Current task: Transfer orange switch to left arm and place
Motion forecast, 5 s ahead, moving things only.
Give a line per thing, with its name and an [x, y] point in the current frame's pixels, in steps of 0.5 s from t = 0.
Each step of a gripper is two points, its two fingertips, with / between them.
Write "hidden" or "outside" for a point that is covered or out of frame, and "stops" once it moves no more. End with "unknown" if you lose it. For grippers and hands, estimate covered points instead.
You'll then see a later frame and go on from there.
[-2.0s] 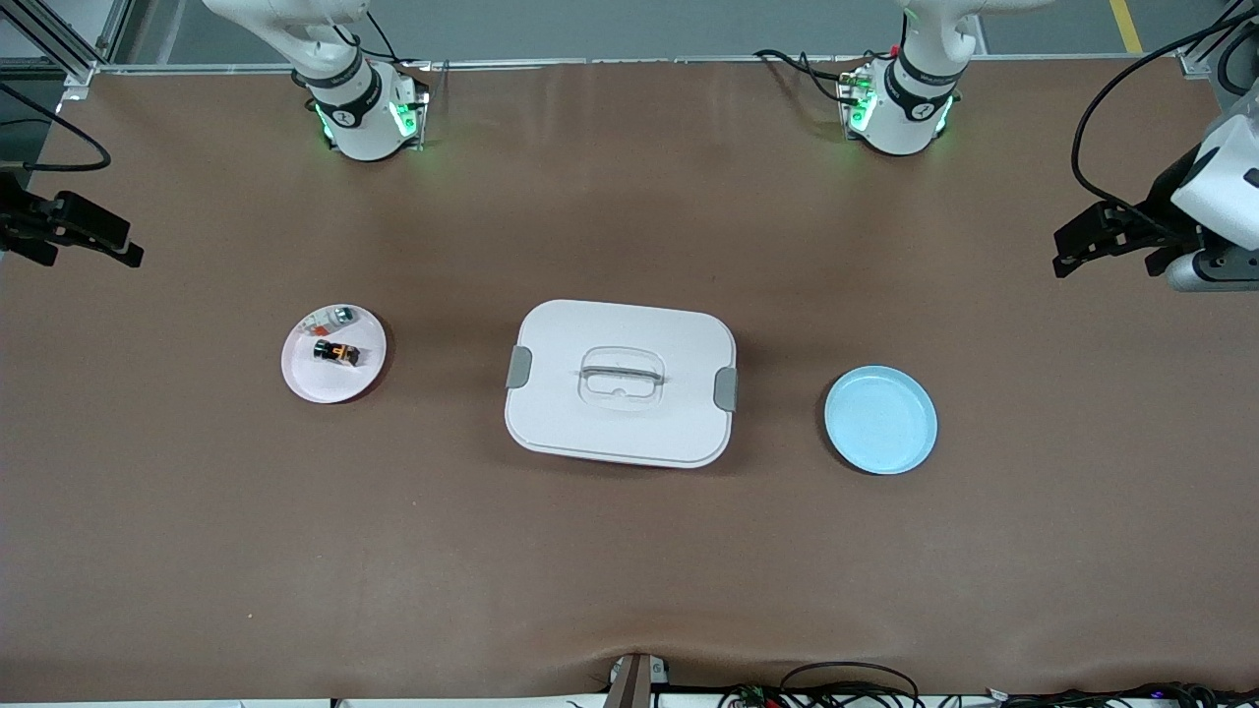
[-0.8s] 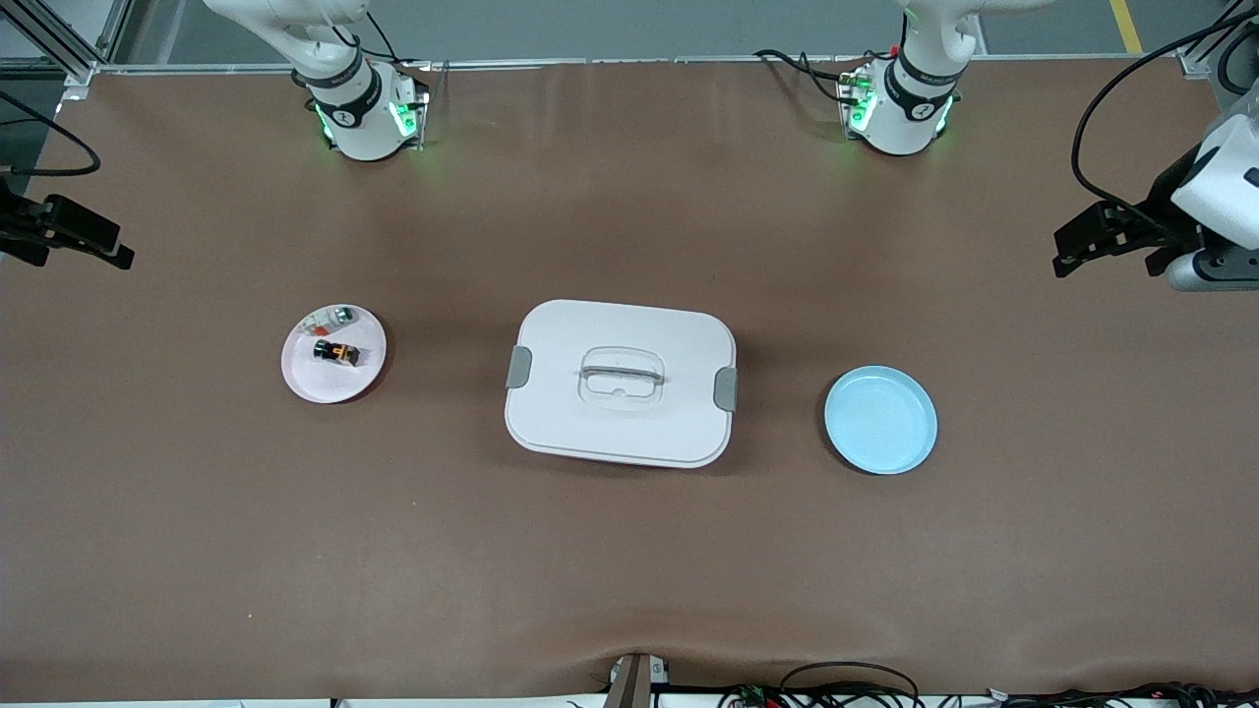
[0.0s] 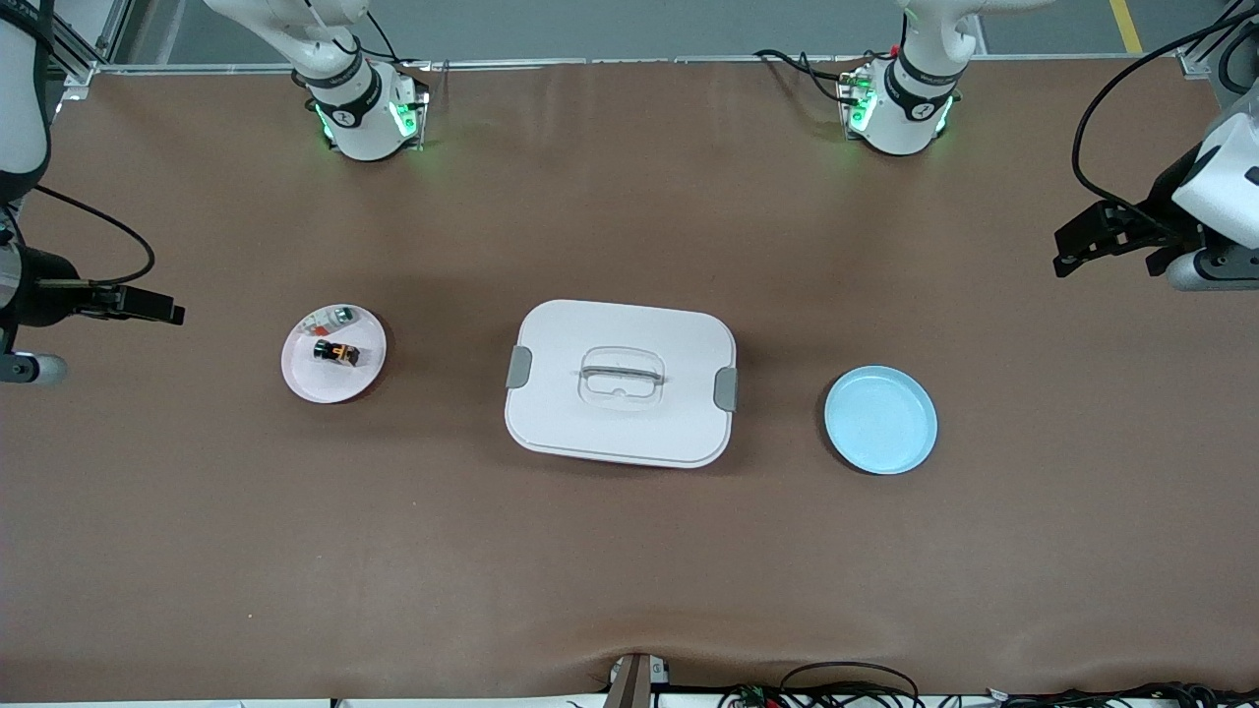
robot's right gripper: [111, 311]/[179, 316] [199, 324]/[263, 331] [244, 322]/[302, 332] [278, 328]/[330, 340] [289, 343]/[340, 354] [297, 352]/[346, 363] [299, 354]/[347, 365] [303, 354]/[351, 365] stops

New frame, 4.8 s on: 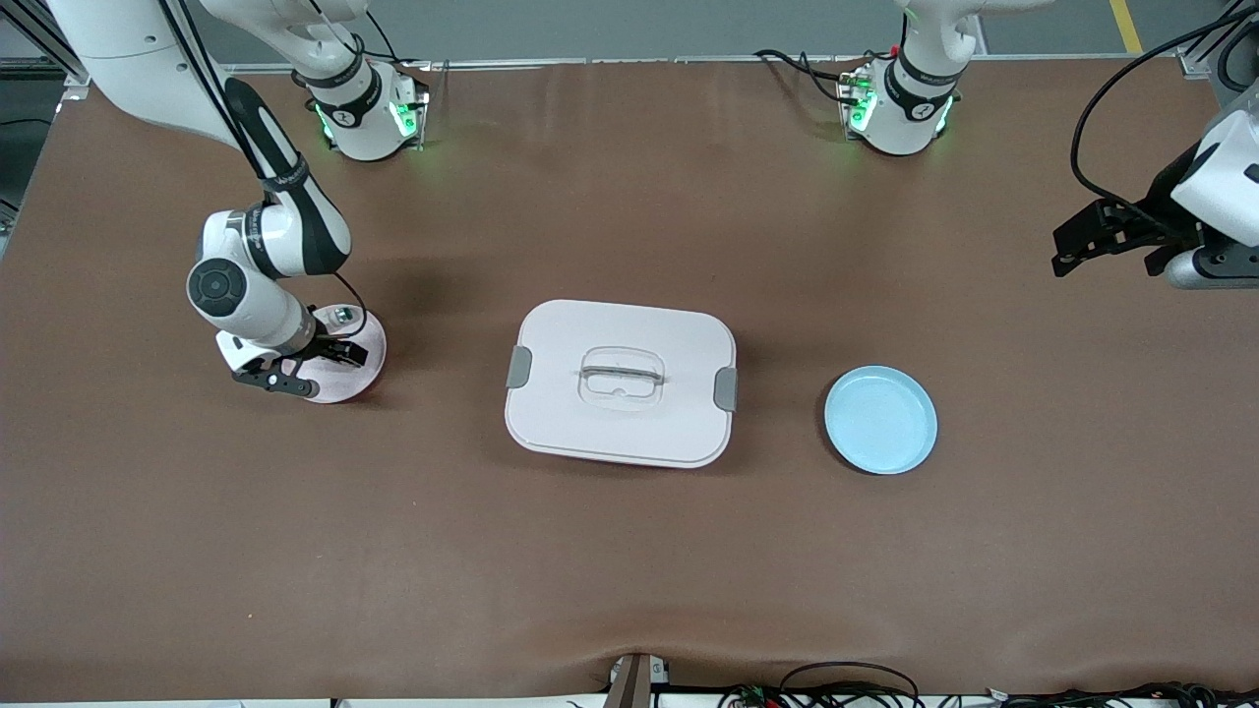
orange and black switch: [336, 354] [336, 353] [357, 350] [408, 345] [460, 340] [523, 335] [589, 331] [632, 338] [670, 348] [685, 347] [692, 347]
robot's left gripper: [1058, 270]/[1143, 269] [1058, 270]/[1143, 269] [1057, 269]/[1143, 269] [1005, 241]/[1081, 255] [938, 206]/[993, 238] [859, 249]/[900, 281] [713, 295]/[762, 322] [678, 308]/[727, 330] [671, 309]/[720, 333] [673, 325]/[722, 353] [676, 337]/[701, 351]
robot's right gripper: [307, 352]/[354, 362] [315, 351]/[350, 361] [302, 341]/[338, 354] [342, 327]/[373, 350] [440, 314]/[464, 350] [518, 309]/[534, 355] [586, 297]/[594, 350] [639, 302]/[640, 357] [673, 313]/[671, 369] [692, 309]/[689, 365] [704, 307]/[701, 363]

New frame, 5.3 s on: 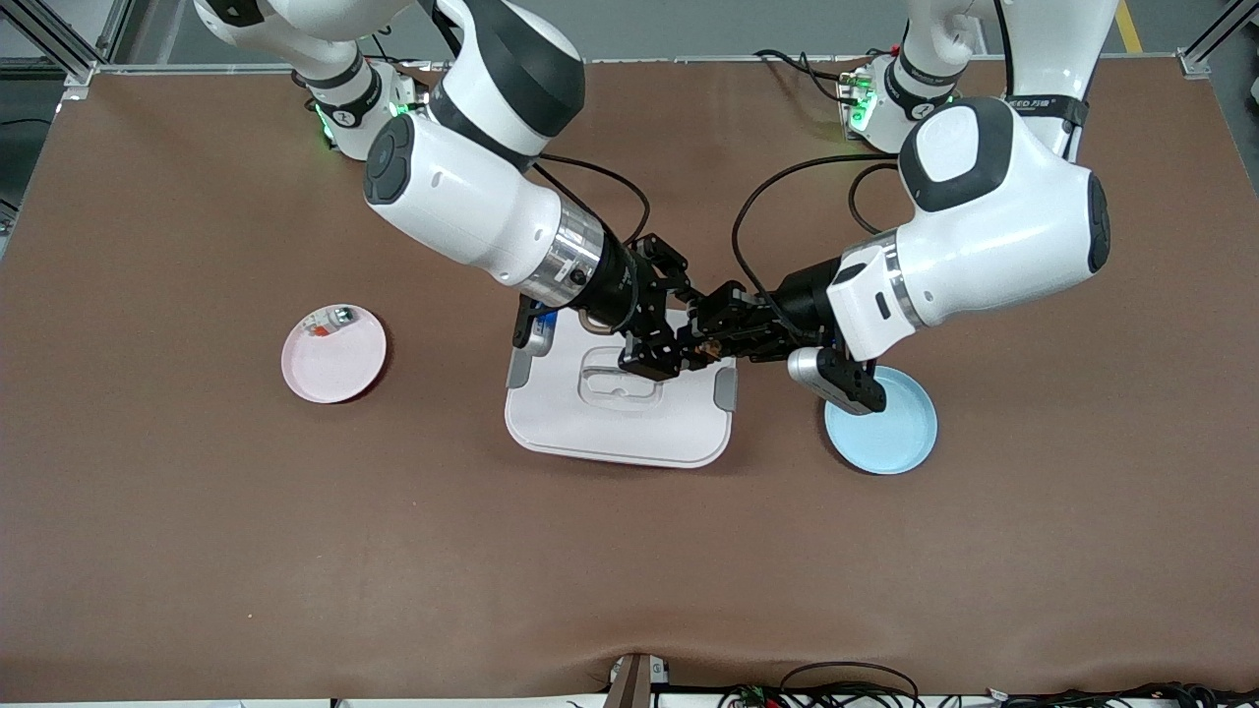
orange and black switch: [692, 348] [700, 346] [798, 306] [912, 261] [949, 254] [953, 263] [957, 272] [932, 318] [902, 370] [896, 382] [899, 391]
robot's left gripper: [679, 340]/[700, 352] [684, 343]/[705, 355] [750, 303]/[771, 318] [909, 265]/[931, 278] [964, 237]/[993, 243] [983, 242]/[1013, 233] [966, 293]/[986, 271] [943, 356]/[953, 330] [915, 391]/[919, 367] [905, 401]/[908, 379] [908, 407]/[910, 384]
robot's right gripper: [706, 309]/[702, 364] [696, 306]/[689, 380] [617, 301]/[636, 369] [464, 290]/[516, 327] [318, 304]/[389, 307] [230, 306]/[304, 301] [204, 307]/[281, 303] [184, 310]/[262, 307] [140, 308]/[218, 297] [95, 280]/[177, 272] [55, 276]/[139, 271]

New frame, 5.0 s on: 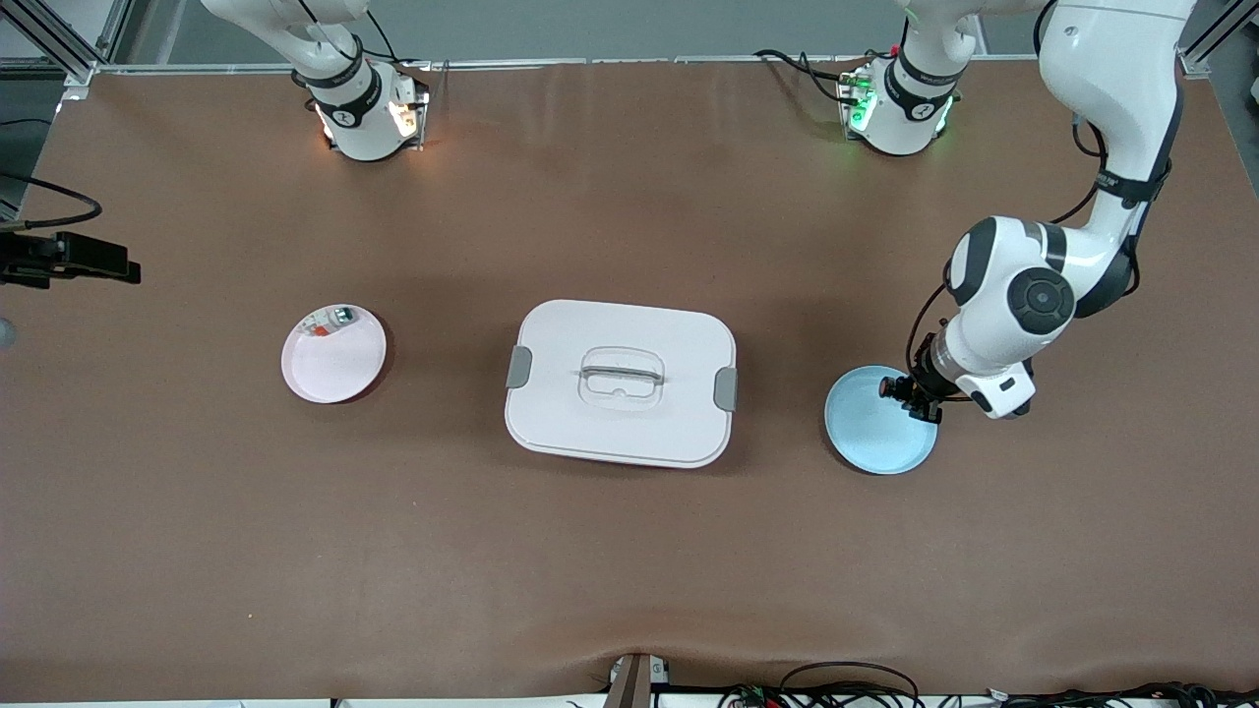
robot's left gripper: [908, 407]/[910, 385] [898, 417]/[898, 396] [892, 418]/[892, 396] [891, 418]/[891, 397] [892, 428]/[892, 393] [899, 448]/[897, 398] [901, 448]/[899, 398] [894, 442]/[910, 397] [886, 432]/[926, 406] [898, 421]/[953, 421] [915, 422]/[973, 424]

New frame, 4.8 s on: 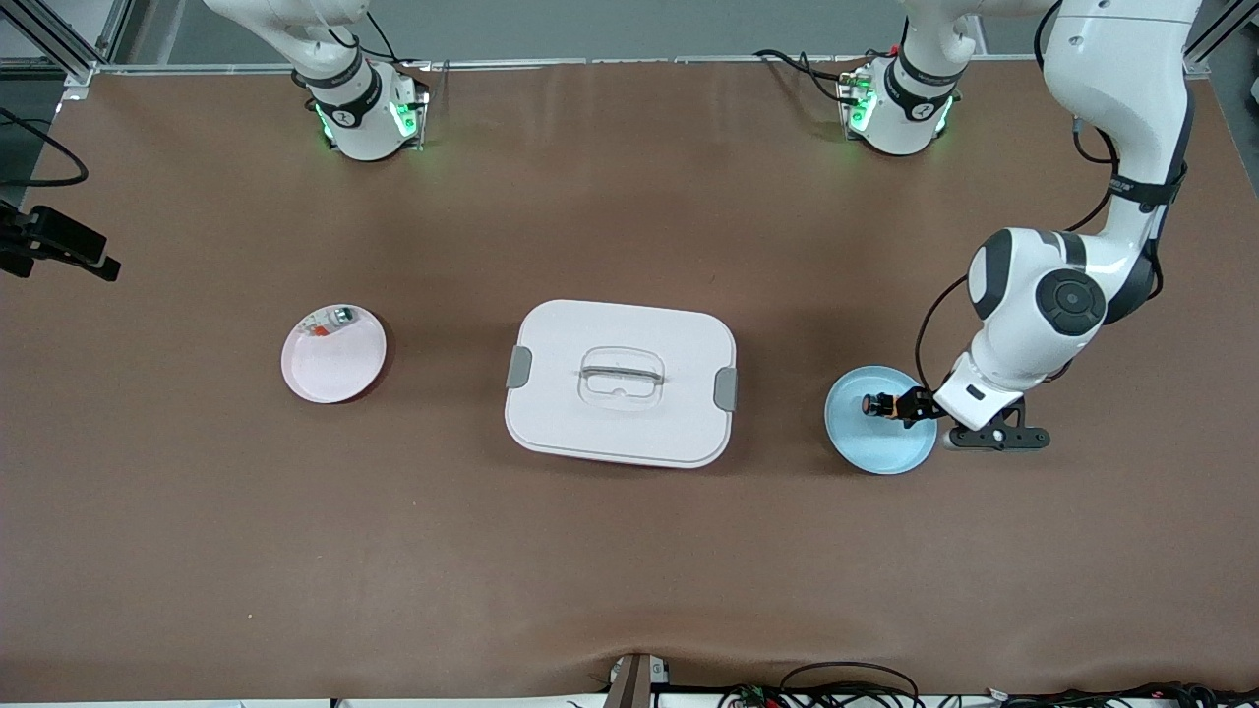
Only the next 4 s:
robot's left gripper: [908, 424]/[965, 425] [932, 414]/[993, 416] [986, 391]/[1055, 391] [1021, 373]/[1095, 372] [1044, 334]/[1121, 334] [1031, 335]/[1108, 336] [1031, 335]/[1108, 336] [1054, 320]/[1136, 321] [1052, 315]/[1133, 314]

